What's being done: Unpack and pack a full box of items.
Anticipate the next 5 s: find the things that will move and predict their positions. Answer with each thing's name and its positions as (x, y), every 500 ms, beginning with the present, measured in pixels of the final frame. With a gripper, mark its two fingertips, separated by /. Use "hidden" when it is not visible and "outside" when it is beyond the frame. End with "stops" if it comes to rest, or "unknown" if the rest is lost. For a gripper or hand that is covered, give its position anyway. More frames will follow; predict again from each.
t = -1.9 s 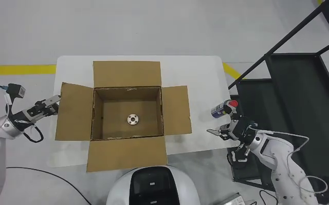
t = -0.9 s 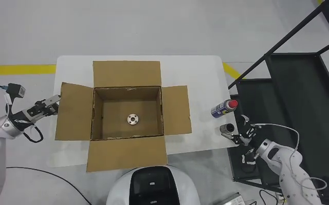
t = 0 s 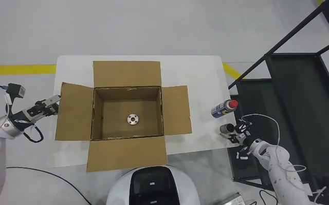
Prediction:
dark metal cylinder: (227, 129) (227, 127) (228, 126) (246, 115) (243, 95) (203, 94) (204, 94) (173, 93) (146, 99) (130, 104) (129, 107)
robot's right gripper: (219, 135)/(237, 120) (220, 133)/(237, 121) (223, 127)/(228, 123) (239, 117)/(246, 112) (235, 98)/(243, 91) (197, 100)/(202, 90) (197, 99)/(202, 90) (168, 100)/(171, 89) (130, 108)/(131, 97) (127, 112)/(128, 102) (128, 118)/(128, 95)

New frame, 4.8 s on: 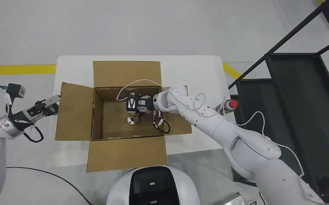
blue spray can with red cap: (224, 109) (224, 109) (224, 109) (224, 109) (224, 109) (224, 109) (224, 109) (224, 109) (224, 109) (221, 103) (202, 91)
robot's right gripper: (128, 114)/(129, 102) (131, 117)/(129, 85) (169, 115)/(174, 79) (195, 110)/(209, 80) (200, 106)/(216, 79) (225, 108)/(246, 90) (224, 113)/(245, 99) (219, 117)/(238, 105) (216, 111)/(232, 99) (217, 103)/(224, 97) (212, 83)/(220, 72)

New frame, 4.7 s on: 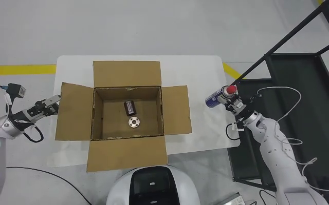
blue spray can with red cap: (221, 96) (190, 88) (160, 109) (149, 118) (148, 120) (148, 120) (148, 120) (148, 120) (144, 116) (137, 115) (124, 131)
robot's right gripper: (217, 96)/(224, 90) (193, 85)/(200, 71) (153, 123)/(155, 107) (144, 125)/(147, 112) (134, 127)/(142, 99) (147, 133)/(149, 99) (152, 144)/(151, 109) (152, 158)/(147, 124) (142, 138)/(142, 109) (131, 124)/(134, 98) (132, 122)/(131, 91)

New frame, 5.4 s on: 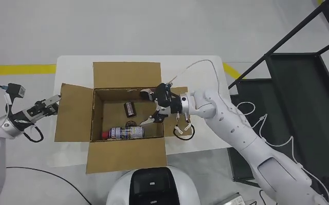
brown cardboard box: (126, 115) (126, 115) (127, 115) (143, 116) (148, 116) stops
round metal flange: (131, 126) (131, 126) (131, 126) (143, 127) (147, 127) stops
dark metal cylinder: (130, 109) (130, 109) (130, 109) (138, 112) (146, 111) (153, 110) (158, 109) (155, 109) (151, 110) (146, 111) (146, 111)
blue spray can with red cap: (124, 133) (124, 133) (124, 133) (137, 134) (142, 134) stops
robot's left gripper: (61, 104)/(59, 97) (48, 99)/(46, 90) (66, 98)/(68, 92) (88, 102)/(95, 98) (87, 96)/(91, 91) (81, 96)/(84, 90) (100, 92)/(94, 84) (124, 93)/(120, 85) (129, 100)/(129, 92) (125, 101)/(126, 95) (123, 101)/(125, 96)
robot's right gripper: (142, 129)/(139, 95) (169, 129)/(167, 99) (168, 130)/(167, 99) (191, 123)/(193, 94) (191, 129)/(192, 103) (188, 135)/(187, 108) (231, 109)/(228, 96) (246, 105)/(243, 104) (227, 106)/(226, 111) (218, 103)/(214, 106) (209, 101)/(190, 105)

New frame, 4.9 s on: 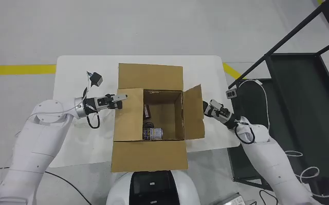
robot's left gripper: (124, 102)/(126, 96) (122, 101)/(124, 95) (123, 101)/(128, 98) (111, 96)/(108, 95) (108, 97)/(104, 95) (104, 89)/(106, 87) (105, 76)/(108, 75) (103, 78)/(110, 77) (110, 75)/(116, 77) (110, 77)/(117, 80) (115, 71)/(125, 70)
robot's right gripper: (213, 101)/(197, 105) (178, 110)/(170, 114) (173, 113)/(168, 113) (192, 127)/(187, 123) (198, 129)/(192, 126) (198, 138)/(196, 141) (184, 157)/(184, 161) (183, 149)/(175, 158) (186, 123)/(174, 132) (182, 120)/(175, 125) (184, 121)/(177, 126)

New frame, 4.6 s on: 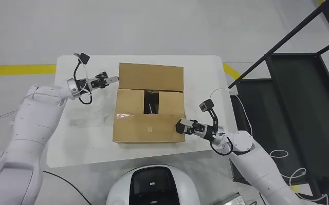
robot's left gripper: (111, 77)/(118, 79) (117, 70)/(126, 68) (126, 69)/(129, 67) (131, 73)/(128, 74) (131, 97)/(130, 99) (130, 100)/(130, 101) (129, 106)/(131, 108) (129, 106)/(131, 109) (116, 99)/(113, 98) (109, 101)/(108, 100) (111, 105)/(116, 107)
robot's right gripper: (182, 120)/(175, 125) (185, 122)/(178, 126) (184, 123)/(178, 127) (182, 121)/(179, 125) (185, 120)/(181, 122) (182, 120)/(181, 123) (183, 116)/(180, 119) (181, 105)/(180, 114) stops

